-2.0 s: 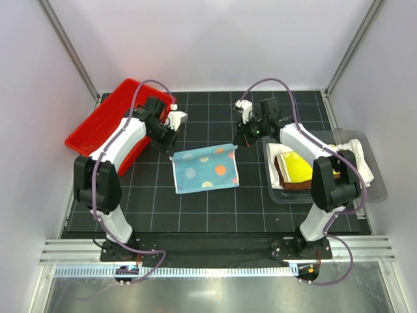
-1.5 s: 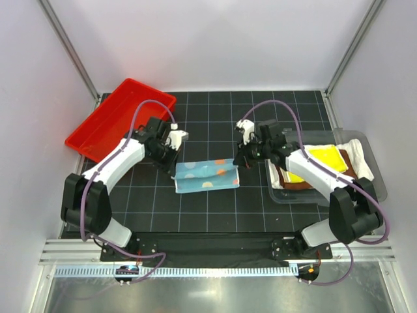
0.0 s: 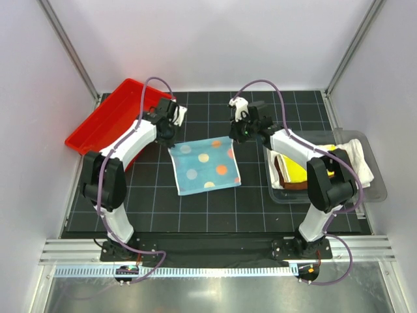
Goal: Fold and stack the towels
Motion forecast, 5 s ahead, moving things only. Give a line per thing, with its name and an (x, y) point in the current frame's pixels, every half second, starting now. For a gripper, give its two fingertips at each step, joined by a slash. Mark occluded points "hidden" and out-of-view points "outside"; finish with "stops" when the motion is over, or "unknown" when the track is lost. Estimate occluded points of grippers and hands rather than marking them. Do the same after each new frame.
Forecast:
blue polka-dot towel: (205, 166) (207, 169) (208, 173) (209, 175) (210, 176) (211, 177) (208, 177) (206, 178) (204, 178) (204, 178) (210, 181)
robot's left gripper: (171, 147)/(171, 147) (175, 155)/(175, 155) (179, 172)/(179, 172) (177, 180)/(177, 180) (178, 185)/(178, 185) (174, 182)/(180, 185) (179, 184)/(186, 185) (163, 175)/(172, 174) (175, 185)/(182, 184) (176, 187)/(182, 185) (172, 185)/(180, 183)
robot's right gripper: (231, 136)/(231, 136) (234, 143)/(234, 143) (240, 155)/(240, 155) (239, 167)/(239, 166) (241, 173)/(241, 173) (239, 171)/(244, 170) (239, 182)/(242, 181) (232, 185)/(243, 185) (226, 179)/(240, 180) (224, 180)/(232, 180) (233, 183)/(234, 183)

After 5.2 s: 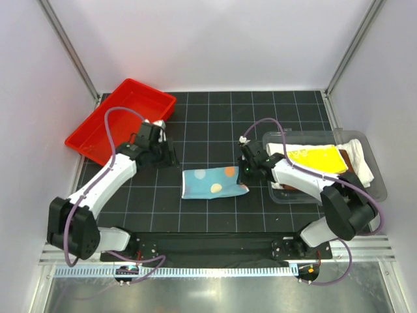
blue polka-dot towel: (213, 183) (245, 171) (277, 159) (291, 158) (299, 158) (302, 157) (303, 156) (299, 154) (300, 152) (303, 155) (306, 157)
robot's left gripper: (169, 166)/(178, 164) (165, 169)/(175, 167) (167, 168)/(176, 166) (167, 167)/(177, 166) (168, 163)/(177, 162) (167, 164)/(176, 162) (168, 153)/(178, 152) (169, 154)/(179, 153) (170, 154)/(180, 153) stops
robot's right gripper: (239, 182)/(240, 182) (261, 170)/(261, 170) (300, 152)/(300, 152) (319, 153)/(319, 153) (327, 148)/(327, 148) (328, 148)/(329, 148) (331, 147)/(331, 147) (321, 144)/(321, 144) (325, 140)/(326, 140) (329, 146)/(329, 147) (329, 146)/(344, 150)

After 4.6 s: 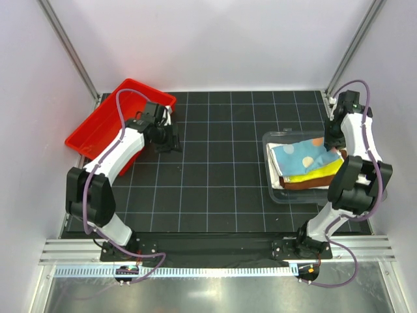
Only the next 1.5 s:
robot's left gripper: (171, 152)/(181, 150) (173, 152)/(183, 151) (174, 139)/(184, 138) (160, 128)/(180, 131)
robot's right gripper: (328, 150)/(335, 150) (325, 146)/(339, 151) (324, 147)/(340, 153) (272, 123)/(290, 128)

